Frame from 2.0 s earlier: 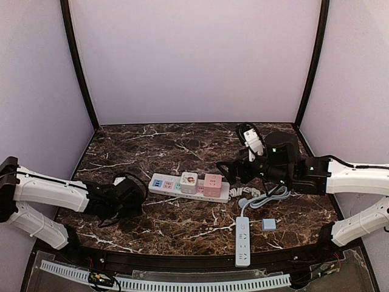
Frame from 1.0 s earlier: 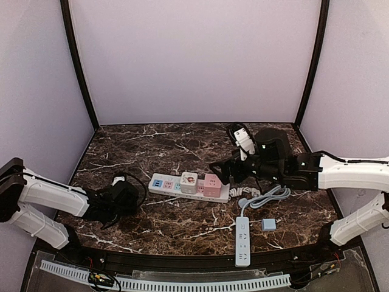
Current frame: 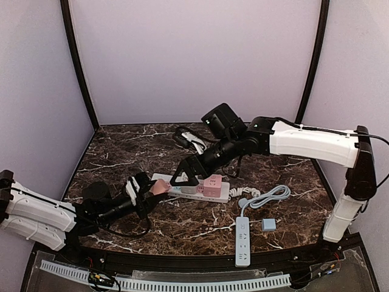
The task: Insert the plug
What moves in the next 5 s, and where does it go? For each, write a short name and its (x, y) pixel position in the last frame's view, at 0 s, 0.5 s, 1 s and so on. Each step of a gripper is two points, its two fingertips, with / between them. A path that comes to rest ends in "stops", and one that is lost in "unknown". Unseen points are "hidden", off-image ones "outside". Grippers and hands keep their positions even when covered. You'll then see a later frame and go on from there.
small pink plug: (160, 187) (162, 190) (164, 187) (163, 188) (163, 192) (172, 183) (166, 164) (168, 170) (170, 177) stops
robot's left gripper: (159, 183)/(166, 192) (163, 185)/(169, 195) (164, 183)/(170, 193) (165, 183)/(171, 193) (158, 174)/(174, 197) (144, 167)/(164, 185) (111, 168)/(133, 170) (110, 175)/(134, 177) stops
robot's right gripper: (172, 183)/(187, 175) (162, 186)/(176, 184) (158, 193)/(168, 191) (163, 193)/(167, 192) (162, 195)/(165, 194) (173, 187)/(177, 184) (168, 166)/(171, 161) (171, 176)/(173, 171) (171, 180)/(173, 175) stops

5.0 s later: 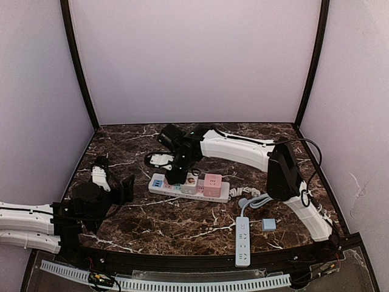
small pink plug: (170, 180) (172, 191) (174, 203) (173, 205) hidden (173, 205) (173, 205) (173, 205) (173, 205) (173, 205) (158, 206)
white power strip with colored sockets: (189, 189) (192, 196) (195, 205) (196, 206) (196, 206) (196, 206) (196, 206) (196, 206) (196, 206) (196, 206) (182, 208)
white cube adapter with picture: (189, 182) (194, 191) (198, 201) (198, 201) (198, 201) (198, 201) (198, 201) (198, 201) (198, 201) (198, 201) (183, 204)
large pink cube adapter: (213, 185) (217, 189) (222, 196) (222, 196) (222, 196) (222, 196) (222, 196) (222, 196) (222, 196) (222, 196) (208, 200)
robot's left gripper: (110, 174)/(133, 176) (109, 174)/(133, 176) (108, 172)/(131, 174) (107, 172)/(130, 173) (106, 172)/(129, 172) (106, 172)/(129, 173) (111, 174)/(135, 178) (120, 176)/(144, 182) (120, 174)/(144, 179) stops
robot's right gripper: (171, 183)/(172, 179) (174, 197)/(175, 192) (177, 208)/(177, 203) (174, 211)/(174, 206) (174, 210)/(173, 204) (165, 210)/(164, 186) (181, 182)/(194, 154) (218, 179)/(238, 171) (214, 182)/(226, 179) (223, 189)/(235, 187) (210, 200)/(218, 199)

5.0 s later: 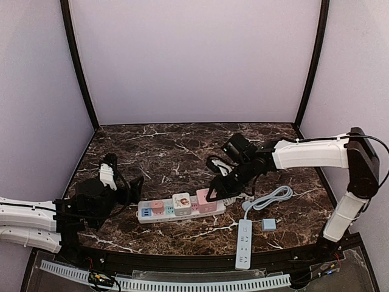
small pink plug: (157, 206) (126, 217) (126, 217) (126, 217) (126, 217) hidden hidden hidden (126, 217) stops
white power strip with colored sockets: (181, 209) (146, 212) stops
white cube adapter with picture: (182, 204) (148, 204) (148, 204) (148, 204) hidden hidden hidden hidden hidden (148, 204) (148, 204)
large pink cube adapter: (207, 200) (167, 192) stops
small light blue plug: (269, 224) (269, 224) (269, 224) (269, 224) (269, 224) (269, 224) (269, 224) (265, 220) (253, 206) (232, 190) (224, 185)
robot's left gripper: (119, 173)/(143, 177) (113, 170)/(137, 173) (117, 171)/(140, 176) (135, 176)/(156, 187) (154, 180)/(173, 190) (168, 180)/(186, 188) (169, 177)/(187, 186) (169, 176)/(187, 185) (172, 175)/(189, 187) (190, 180)/(199, 204) (214, 176)/(219, 203)
robot's right gripper: (207, 200)/(215, 199) (168, 189)/(176, 188) (193, 163)/(212, 161) (229, 158)/(254, 160) (249, 176)/(272, 181) (262, 201)/(282, 206) (264, 220)/(282, 220) (264, 226)/(275, 225) (250, 208)/(260, 207) (230, 192)/(239, 193) (221, 186)/(230, 188)

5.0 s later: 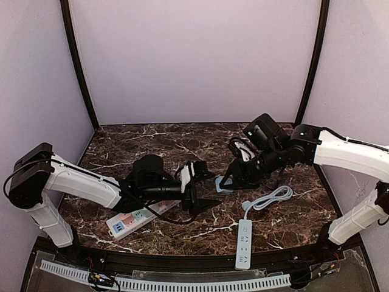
small light blue plug: (224, 185) (223, 187) (224, 189) (224, 190) (224, 192) (224, 194) (221, 203) (225, 219) (236, 229) (243, 232) (245, 233)
robot's left gripper: (214, 176)/(220, 203) (223, 183)/(226, 196) (224, 184)/(226, 198) (224, 185)/(228, 202) (225, 185)/(228, 202) (225, 187)/(227, 200) (220, 196)/(221, 209) (226, 213)/(225, 226) (237, 225)/(236, 237) (243, 227)/(243, 239) (244, 230)/(243, 241)
robot's right gripper: (221, 187)/(230, 188) (220, 189)/(229, 190) (221, 190)/(230, 191) (222, 191)/(230, 192) (222, 192)/(231, 193) (215, 191)/(238, 192) (237, 168)/(261, 168) (252, 161)/(276, 163) (259, 141)/(283, 146) (265, 144)/(287, 150) (269, 142)/(290, 149)

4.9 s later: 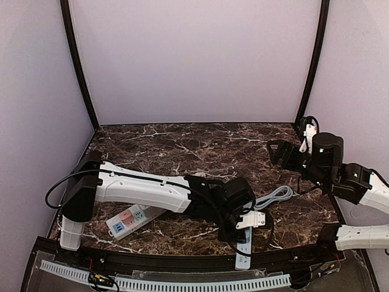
robot's left gripper: (245, 231)/(243, 242) (241, 231)/(240, 242) (243, 231)/(242, 241) (246, 231)/(245, 241) (246, 231)/(245, 241) (246, 231)/(245, 242) (246, 232)/(245, 242) (245, 225)/(243, 244) (230, 204)/(230, 234) (188, 176)/(203, 200) (160, 163)/(182, 181)
robot's right gripper: (269, 143)/(290, 149) (269, 143)/(290, 149) (268, 144)/(289, 150) (267, 144)/(289, 150) (267, 145)/(288, 150) (266, 145)/(288, 150) (265, 146)/(287, 151) (263, 147)/(285, 151) (260, 148)/(283, 152) (243, 183)/(265, 183) (243, 222)/(266, 220)

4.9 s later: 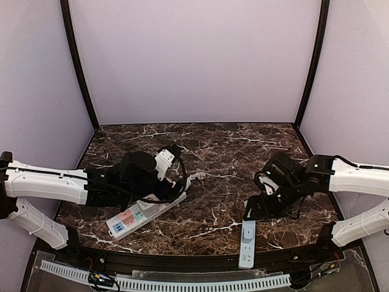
small light blue plug: (248, 232) (248, 232) (247, 232) (239, 221) (225, 195) (222, 189) stops
light blue power strip: (247, 244) (247, 244) (246, 243) (240, 230) (226, 205) (223, 199) stops
robot's left gripper: (163, 163)/(185, 181) (152, 165)/(175, 181) (153, 165)/(175, 181) (152, 167)/(173, 182) (142, 165)/(164, 178) (130, 156)/(152, 166) (84, 138)/(109, 139) (73, 163)/(95, 161) (76, 162)/(95, 159) (77, 160)/(98, 157) (83, 156)/(103, 155)
robot's right gripper: (244, 218)/(267, 217) (236, 240)/(261, 238) (240, 241)/(251, 241) (229, 225)/(239, 223) (217, 197)/(230, 195) (211, 171)/(234, 168) (240, 129)/(265, 126) (276, 136)/(300, 138) (286, 154)/(309, 153) (288, 154)/(309, 152) (285, 152)/(306, 150)

